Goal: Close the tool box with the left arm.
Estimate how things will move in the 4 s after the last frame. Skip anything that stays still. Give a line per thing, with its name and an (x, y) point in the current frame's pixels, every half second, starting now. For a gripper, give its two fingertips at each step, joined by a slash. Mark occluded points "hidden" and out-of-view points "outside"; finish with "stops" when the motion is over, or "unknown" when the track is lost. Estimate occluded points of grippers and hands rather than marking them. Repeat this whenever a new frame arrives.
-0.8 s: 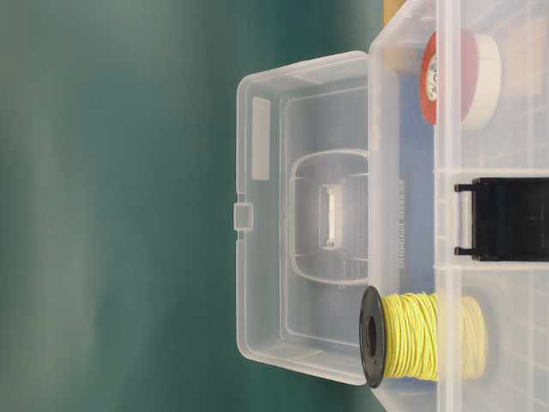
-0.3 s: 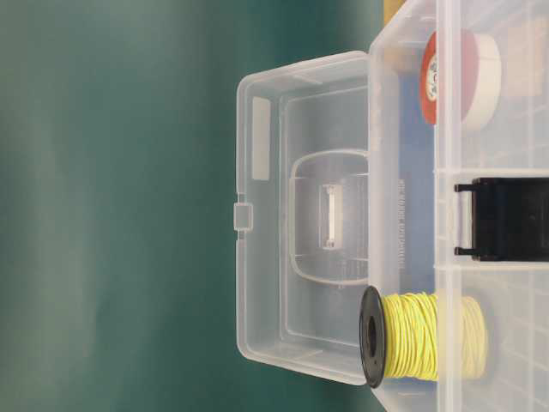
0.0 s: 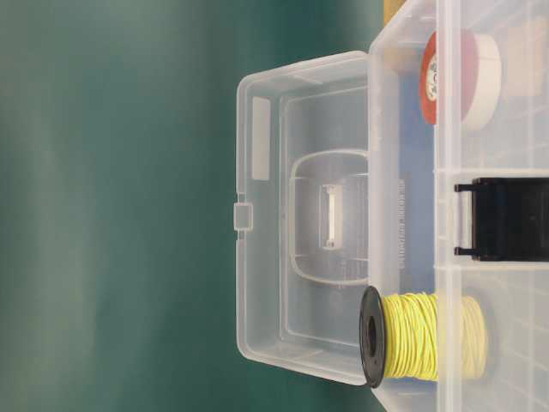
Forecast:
clear plastic toolbox lid: (305, 218) (305, 218) (305, 218) (305, 217) (295, 216) (276, 216) (329, 212) (371, 209) (371, 209)
black robot gripper: outside (92, 319)/(105, 342) (193, 273)/(192, 298) (256, 255)/(245, 278) (246, 249)/(233, 272) (201, 258)/(191, 280) (225, 324)/(215, 356) (160, 385)/(157, 409) outside

